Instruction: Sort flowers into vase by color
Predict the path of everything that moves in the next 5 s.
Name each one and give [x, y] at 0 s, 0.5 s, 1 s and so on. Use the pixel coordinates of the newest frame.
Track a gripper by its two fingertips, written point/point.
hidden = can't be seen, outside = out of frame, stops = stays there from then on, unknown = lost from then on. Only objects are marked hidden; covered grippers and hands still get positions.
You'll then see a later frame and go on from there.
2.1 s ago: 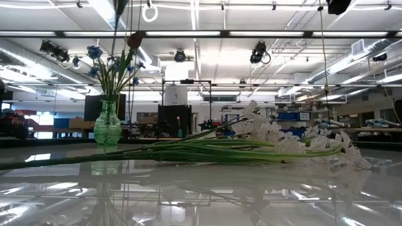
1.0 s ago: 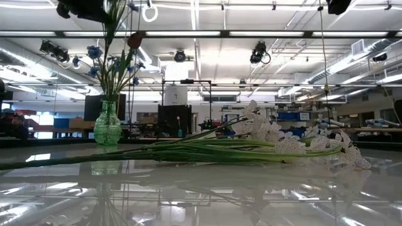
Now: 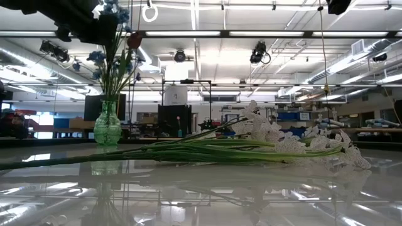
blue flower bunch: [112, 45] [108, 63] [108, 72] [109, 72] [107, 71] stops
robot's left gripper: [112, 45]/[112, 45] [101, 61]/[103, 61] [104, 75]/[112, 73] [99, 71]/[113, 65] [81, 74]/[93, 62] [75, 84]/[84, 65] [97, 86]/[97, 62] [134, 79]/[136, 52] [143, 85]/[148, 58] [143, 86]/[146, 59] [141, 88]/[143, 63]

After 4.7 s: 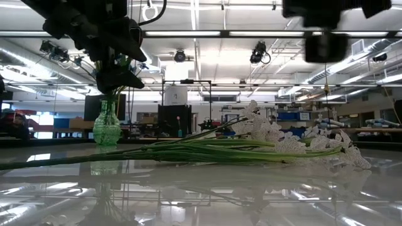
red tulip: hidden hidden hidden hidden hidden [338, 9] [307, 13] [235, 29] [225, 22] [222, 21] [217, 27]
robot's left gripper: [143, 86]/[145, 60] [139, 91]/[142, 66] [137, 94]/[141, 70] [134, 98]/[139, 81] [136, 94]/[140, 82] [166, 47]/[165, 35] outside [193, 9]/[189, 2] [226, 16]/[227, 11] [226, 22]/[226, 20] [223, 27]/[223, 26]
robot's right gripper: outside/[290, 9] outside outside outside outside outside outside outside outside outside outside

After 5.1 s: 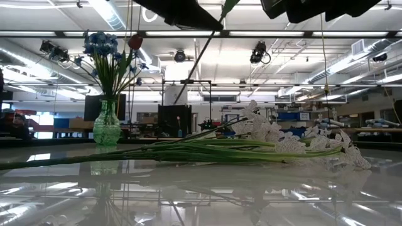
red tulip: [216, 28] [217, 27] [217, 26] [205, 23] [190, 18] [173, 14] [159, 13] [148, 16] [129, 18] [107, 16] [113, 18]
robot's left gripper: [221, 31]/[221, 31] [223, 26]/[223, 26] [223, 31]/[223, 31] [210, 35]/[210, 35] [198, 18]/[198, 18] outside outside [157, 8]/[157, 8] [134, 22]/[134, 22] [107, 17]/[107, 17] [120, 17]/[120, 17]

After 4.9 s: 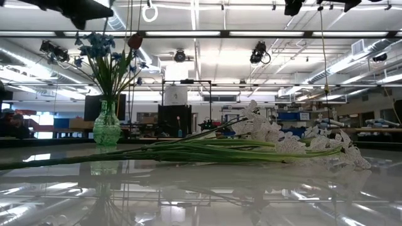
red tulip: [107, 16] [135, 28] [146, 42] [148, 56] [145, 62] [140, 57] [133, 42] [128, 44] [126, 52] [124, 60] [123, 67]
robot's left gripper: [114, 15]/[114, 14] [138, 31]/[138, 31] [149, 46]/[149, 46] [148, 70]/[148, 70] [149, 71]/[149, 71] [142, 62]/[142, 62] [135, 46]/[135, 46] [126, 42]/[127, 42] [126, 52]/[126, 52] [124, 64]/[124, 64] [122, 70]/[124, 70]

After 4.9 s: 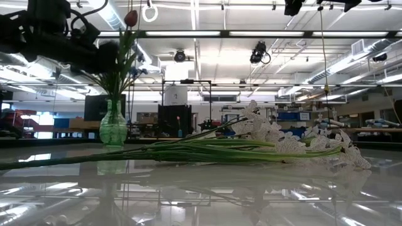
red tulip: [122, 67] [125, 68] [127, 71] [127, 76] [125, 79] [123, 77] stops
robot's left gripper: [121, 69]/[123, 69] [122, 78]/[126, 77] [126, 70]/[130, 70] [124, 73]/[124, 73] [121, 78]/[123, 79] [116, 70]/[121, 71] [102, 57]/[101, 53] [107, 63]/[108, 53] [134, 70]/[139, 53] [131, 82]/[142, 59] [168, 111]/[177, 96]

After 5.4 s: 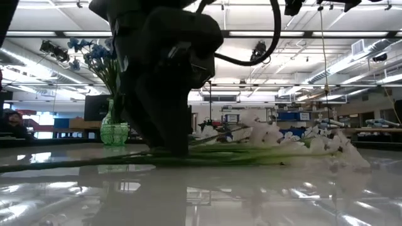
white flower bunch: [224, 151] [204, 142] hidden hidden hidden hidden hidden hidden hidden hidden hidden
robot's left gripper: [167, 161]/[180, 154] [164, 145]/[165, 145] [118, 64]/[118, 63] outside outside outside outside outside outside outside outside

